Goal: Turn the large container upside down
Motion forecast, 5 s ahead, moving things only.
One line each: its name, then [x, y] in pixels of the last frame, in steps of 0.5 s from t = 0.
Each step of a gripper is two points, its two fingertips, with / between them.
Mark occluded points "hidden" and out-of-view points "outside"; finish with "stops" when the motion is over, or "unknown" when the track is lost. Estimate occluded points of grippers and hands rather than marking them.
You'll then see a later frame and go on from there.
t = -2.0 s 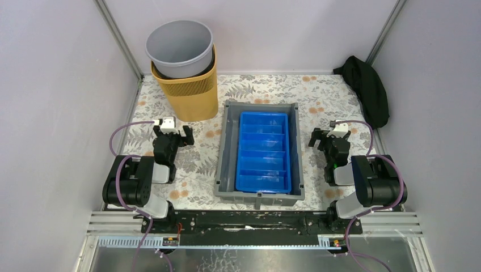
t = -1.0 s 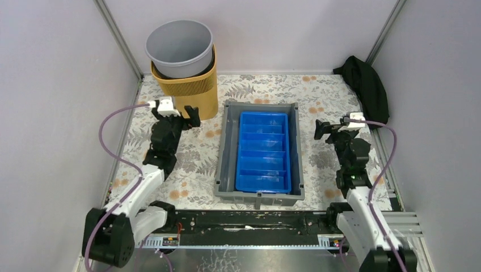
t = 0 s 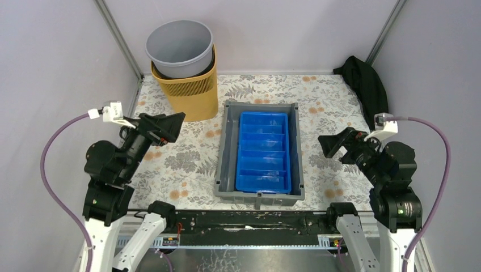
blue divided tray: [264, 152] [264, 152] [264, 152] [264, 152] [264, 152] [264, 152] [264, 152] [265, 152] [267, 147] [267, 131] [302, 114]
robot's left gripper: [167, 115]/[185, 114] [171, 119]/[188, 112] [192, 127]/[208, 120] [194, 134]/[211, 128] [198, 132]/[216, 125] [194, 131]/[213, 124] [192, 132]/[211, 125] stops
robot's right gripper: [321, 135]/[341, 139] [334, 135]/[354, 145] [322, 130]/[340, 142] [305, 121]/[318, 129] [270, 127]/[286, 130] [243, 144]/[258, 144] [239, 146]/[251, 146] [236, 149]/[247, 149] [241, 149]/[243, 149] [239, 126]/[242, 126] [282, 98]/[285, 99]

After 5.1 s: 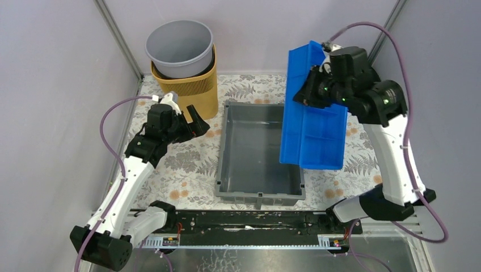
blue divided tray: [315, 109] [328, 133] [304, 136] [283, 138] [262, 140] [243, 135] [249, 139] stops
large grey rectangular bin: [260, 153] [260, 153] [244, 153] [226, 153] [209, 153] [194, 153] stops
yellow perforated basket: [188, 86] [188, 86] [181, 83] [173, 79] [165, 75] [153, 75] stops
round grey bucket: [180, 51] [180, 51] [172, 50] [163, 48] [154, 47] [138, 45] stops
robot's right gripper: [295, 98]/[298, 98] [314, 119]/[316, 120] [294, 132]/[295, 133] [286, 126]/[286, 128] [260, 123]/[260, 124] [240, 116]/[240, 117] [249, 122]/[253, 130] [259, 118]/[269, 122] [261, 127]/[271, 128] stops

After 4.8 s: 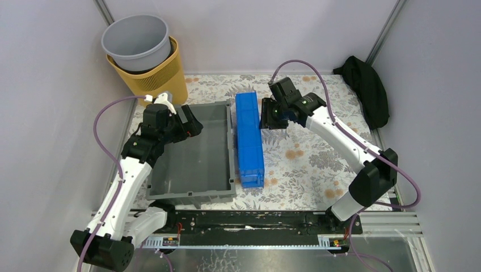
blue divided tray: [249, 139] [250, 140] [251, 140] [254, 140] [261, 139] [261, 139] [262, 139] [262, 140] [258, 143] [254, 145] [251, 148]
robot's left gripper: [182, 132]/[202, 126] [182, 132]/[202, 126] [182, 132]/[202, 126] [182, 132]/[202, 126] [182, 132]/[202, 126] [182, 132]/[202, 126] [203, 130]/[223, 126] [234, 134]/[253, 132] [246, 137]/[266, 136] stops
robot's right gripper: [260, 127]/[269, 127] [260, 125]/[264, 125] [263, 124]/[263, 124] [266, 125]/[266, 125] [278, 125]/[278, 125] [278, 125]/[278, 125] [280, 125]/[280, 125] [281, 125]/[281, 125] [281, 136]/[281, 136] [277, 141]/[277, 141] [276, 146]/[276, 146]

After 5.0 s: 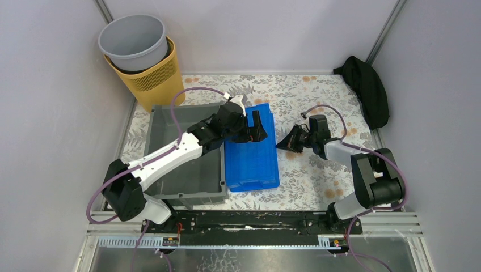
blue divided tray: [251, 148] [251, 150] [252, 150] [252, 150] [252, 150] [252, 150] [252, 150] [260, 148] [278, 146] [295, 142] [300, 140]
large grey rectangular bin: [186, 153] [186, 153] [187, 153] [173, 152] [167, 152] [165, 153] [165, 153] [165, 152] stops
robot's left gripper: [247, 136]/[267, 135] [244, 135]/[265, 134] [238, 133]/[260, 133] [218, 133]/[239, 129] [218, 140]/[238, 136] [221, 146]/[241, 141] [228, 147]/[248, 143] [238, 144]/[254, 141] [259, 140]/[275, 138] [274, 134]/[291, 132] [278, 132]/[295, 131]
robot's right gripper: [276, 146]/[276, 146] [278, 152]/[286, 157] [280, 144]/[293, 149] [280, 147]/[292, 152] [277, 144]/[289, 149] [272, 142]/[283, 146] [267, 145]/[275, 148] [275, 145]/[280, 147] [296, 144]/[302, 146] [312, 139]/[317, 142] [317, 136]/[322, 139]

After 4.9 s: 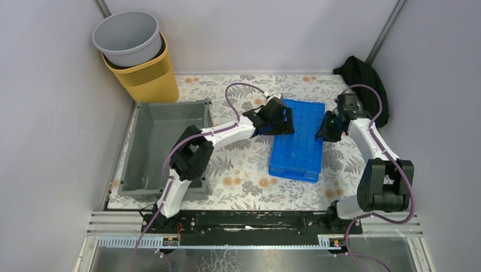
blue divided tray: [299, 140] [309, 141] [309, 139] [310, 134] [313, 127] stops
robot's left gripper: [278, 132]/[294, 131] [286, 137]/[302, 136] [286, 136]/[303, 135] [288, 127]/[305, 124] [288, 126]/[302, 123] [284, 115]/[298, 113] [254, 115]/[269, 119] [234, 133]/[250, 137] [234, 135]/[251, 138] [232, 138]/[250, 140] [232, 139]/[249, 141]
robot's right gripper: [316, 137]/[321, 140] [317, 130]/[332, 137] [315, 139]/[330, 146] [319, 125]/[333, 132] [319, 113]/[337, 124] [320, 119]/[339, 130] [287, 145]/[308, 149] [283, 153]/[304, 157] [283, 155]/[304, 160] [283, 155]/[303, 163] [291, 153]/[305, 162]

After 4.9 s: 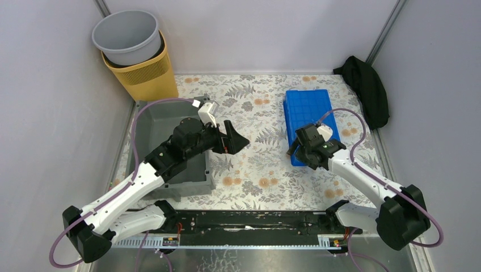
blue divided tray: [312, 127] [312, 122] [318, 111] [325, 101] [327, 97] stops
large grey rectangular bin: [170, 147] [170, 147] [170, 147] [170, 147] [170, 147] [170, 147] [170, 147] [170, 147] [176, 148] [208, 145] [246, 138]
robot's left gripper: [232, 139]/[249, 142] [231, 138]/[248, 140] [228, 136]/[246, 139] [229, 136]/[247, 139] [227, 137]/[245, 139] [209, 127]/[230, 127] [178, 123]/[200, 121] [174, 126]/[196, 123] [176, 128]/[198, 126] [184, 127]/[207, 126] [201, 131]/[223, 130]
robot's right gripper: [291, 153]/[306, 162] [289, 147]/[302, 155] [291, 132]/[302, 140] [310, 122]/[320, 130] [310, 118]/[323, 129] [291, 117]/[307, 127] [225, 134]/[243, 134] [194, 146]/[216, 141] [211, 147]/[215, 146] [243, 148]/[246, 147] [284, 146]/[288, 146]

